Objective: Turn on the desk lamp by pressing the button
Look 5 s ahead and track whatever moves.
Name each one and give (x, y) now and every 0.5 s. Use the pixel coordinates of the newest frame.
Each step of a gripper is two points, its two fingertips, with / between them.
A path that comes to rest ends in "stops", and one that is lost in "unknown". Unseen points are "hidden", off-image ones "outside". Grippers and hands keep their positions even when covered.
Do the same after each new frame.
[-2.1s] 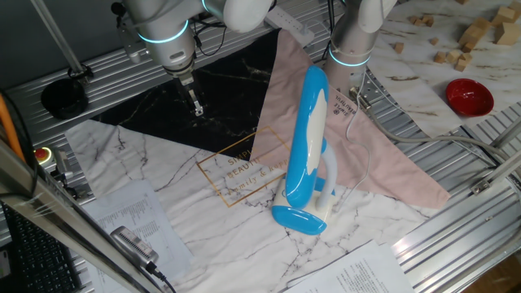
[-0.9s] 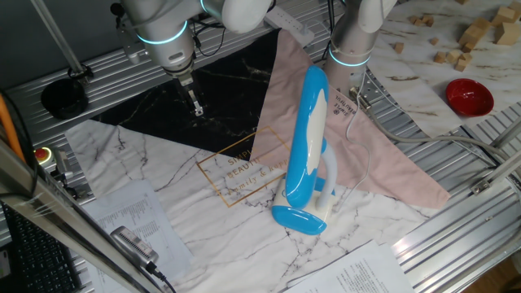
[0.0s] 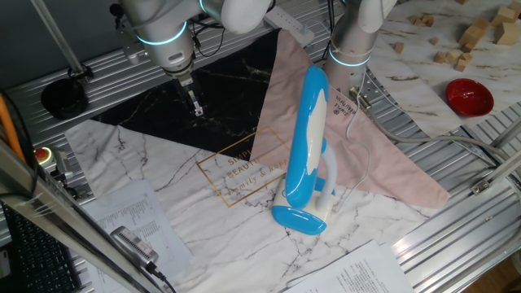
gripper: (198, 112)/(198, 112) (198, 113)/(198, 113) (198, 112)/(198, 112) (198, 112)/(198, 112) (198, 112)/(198, 112) (198, 112)/(198, 112) (197, 113)/(197, 113) (185, 114)/(185, 114) (179, 122)/(179, 122) (183, 132)/(183, 132) (192, 134)/(192, 134)

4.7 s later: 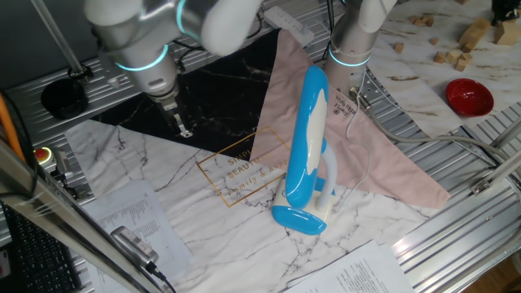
large wooden cube: (471, 37) (471, 37) (471, 37) (471, 37) (471, 37) (472, 38) (474, 39) (475, 37) (479, 37) (486, 39) (493, 42)
gripper: (186, 133)/(186, 133) (192, 136)/(192, 136) (193, 137)/(193, 137) (194, 137)/(194, 137) (194, 137)/(194, 137) (194, 136)/(194, 136) (194, 137)/(194, 137) (194, 137)/(194, 137) (194, 137)/(194, 137) (197, 146)/(197, 146) (201, 158)/(201, 158)

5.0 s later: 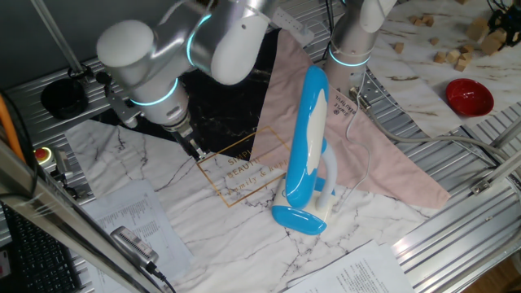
large wooden cube: (493, 42) (497, 50) (498, 52) (499, 52) (498, 52) stops
gripper: (201, 158)/(201, 158) (205, 164)/(205, 164) (211, 166)/(211, 166) (212, 166)/(212, 166) (215, 168)/(215, 168) (218, 174)/(218, 174) (218, 175)/(218, 175) (219, 174)/(219, 174) (219, 175)/(219, 175) (219, 174)/(219, 174) (223, 174)/(223, 174)

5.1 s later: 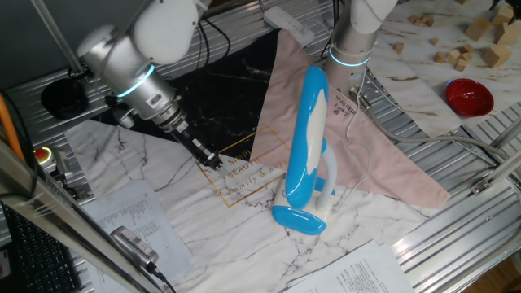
gripper: (223, 174)/(223, 174) (235, 178)/(235, 178) (248, 189)/(248, 189) (254, 198)/(254, 198) (258, 197)/(258, 197) (258, 198)/(258, 198) (257, 200)/(257, 200) (257, 200)/(257, 200) (257, 200)/(257, 200) (262, 200)/(262, 200) (268, 201)/(268, 201)

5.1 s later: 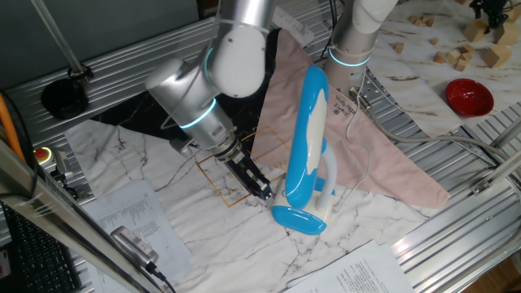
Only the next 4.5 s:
large wooden cube: (475, 29) (476, 28) (480, 23) (486, 16) (489, 17) (494, 22) (500, 29) (505, 37) (508, 41) (510, 43)
gripper: (271, 202)/(271, 202) (277, 206)/(277, 206) (280, 195)/(280, 195) (277, 202)/(277, 202) (280, 197)/(280, 197) (280, 197)/(280, 197) (277, 197)/(277, 197) (263, 202)/(263, 202) (276, 199)/(276, 199) (284, 195)/(284, 195)

